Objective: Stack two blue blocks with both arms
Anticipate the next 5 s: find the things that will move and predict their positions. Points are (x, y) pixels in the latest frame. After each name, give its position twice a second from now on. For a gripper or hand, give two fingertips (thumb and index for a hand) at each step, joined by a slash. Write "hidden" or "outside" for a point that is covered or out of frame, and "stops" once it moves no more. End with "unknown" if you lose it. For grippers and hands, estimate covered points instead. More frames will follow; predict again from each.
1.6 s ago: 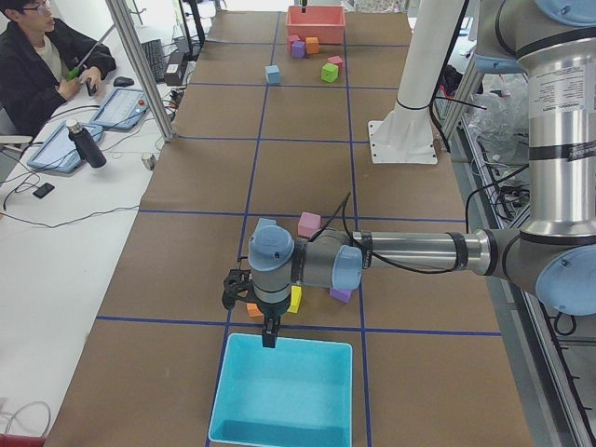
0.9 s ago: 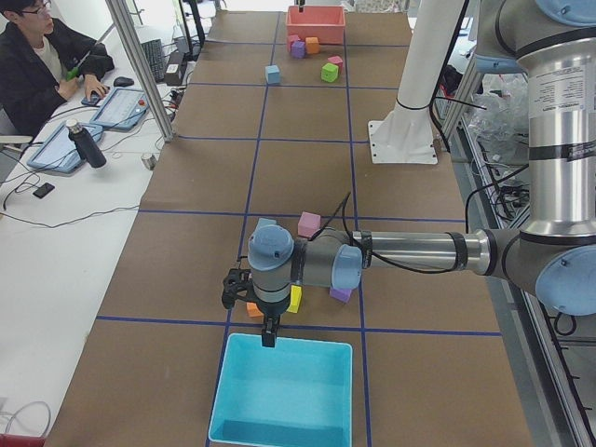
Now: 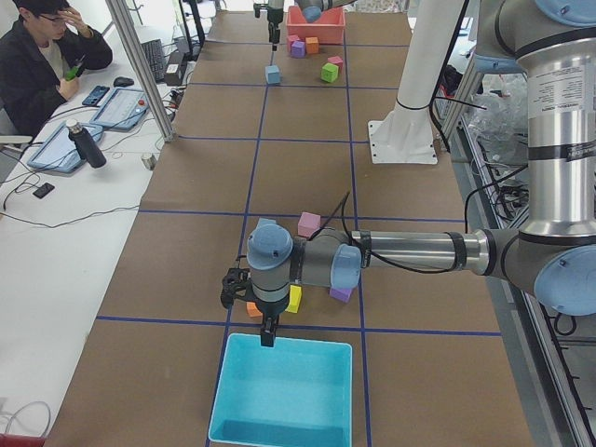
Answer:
light blue block: (273, 75) (273, 75) (273, 75) (270, 76) (268, 77) (267, 81) (278, 107) (287, 120) (296, 133) stops
robot's right gripper: (275, 52)/(272, 44) (272, 74)/(269, 65) (272, 76)/(269, 67) (275, 80)/(271, 71) (273, 81)/(270, 75) (267, 87)/(266, 81) (277, 116)/(280, 108) (294, 136)/(296, 127) (297, 140)/(298, 131) (294, 141)/(296, 129) (276, 103)/(279, 91)

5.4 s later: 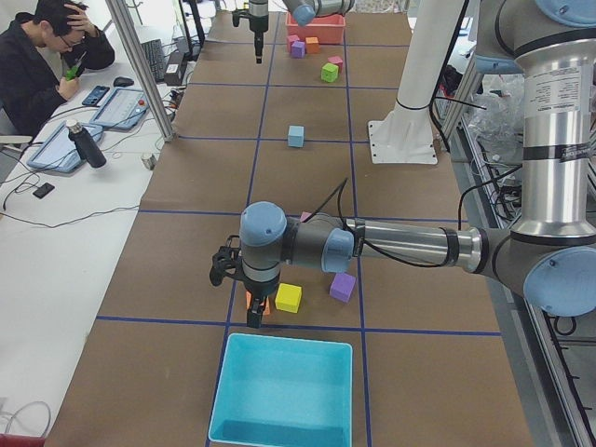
light blue block: hidden hidden hidden (265, 231) (265, 231) (265, 231) (265, 231) (264, 224) (262, 210) (259, 195) (265, 176)
robot's left gripper: (255, 322)/(264, 290) (210, 278)/(228, 251) (218, 260)/(235, 236) (242, 244)/(252, 219) (262, 232)/(266, 209) (265, 231)/(270, 210) (264, 236)/(270, 215) (260, 241)/(266, 220) (260, 236)/(264, 223) (257, 215)/(261, 204) (255, 172)/(257, 162)
robot's right gripper: (260, 65)/(260, 54) (269, 32)/(266, 22) (294, 16)/(291, 7) (305, 7)/outside stops

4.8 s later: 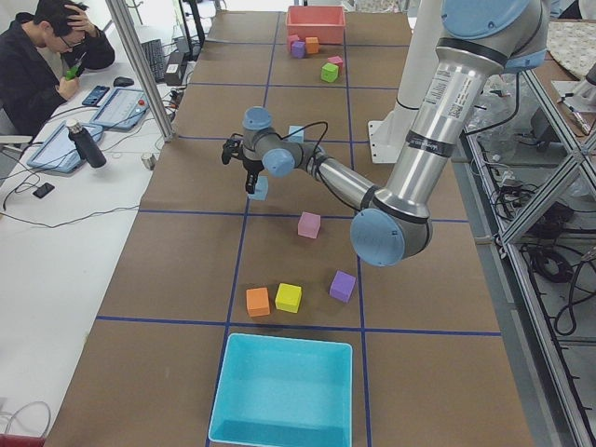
light blue block: (258, 188) (271, 164) (285, 139) (295, 122) stops
hand on the right: (71, 23)/(64, 6) (71, 23)/(64, 6) (71, 23)/(64, 6) (71, 23)/(64, 6) (71, 23)/(64, 6) (71, 23)/(65, 5) (72, 22)/(67, 4) (73, 20)/(70, 3) (76, 16)/(74, 2) (76, 11)/(73, 1) (67, 10)/(64, 2)
robot's left gripper: (252, 194)/(255, 183) (266, 151)/(267, 141) (287, 131)/(287, 123) (289, 127)/(290, 120) (291, 128)/(292, 120) (293, 128)/(294, 121) (293, 128)/(294, 119) (290, 119)/(291, 104) (269, 143)/(276, 127) (237, 200)/(252, 183) (229, 283)/(250, 258)

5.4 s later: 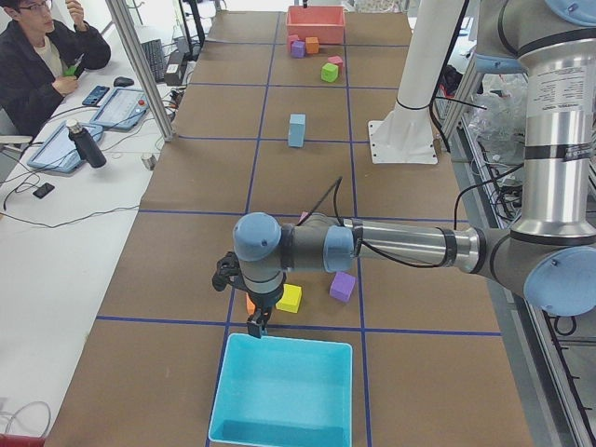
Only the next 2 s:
hand on the right: (69, 9)/(66, 1) (59, 15)/(54, 5) (56, 16)/(50, 6) (64, 14)/(60, 6) (74, 12)/(74, 6)
robot's left gripper: (262, 331)/(277, 299) (285, 349)/(293, 313) (289, 356)/(297, 318) stops

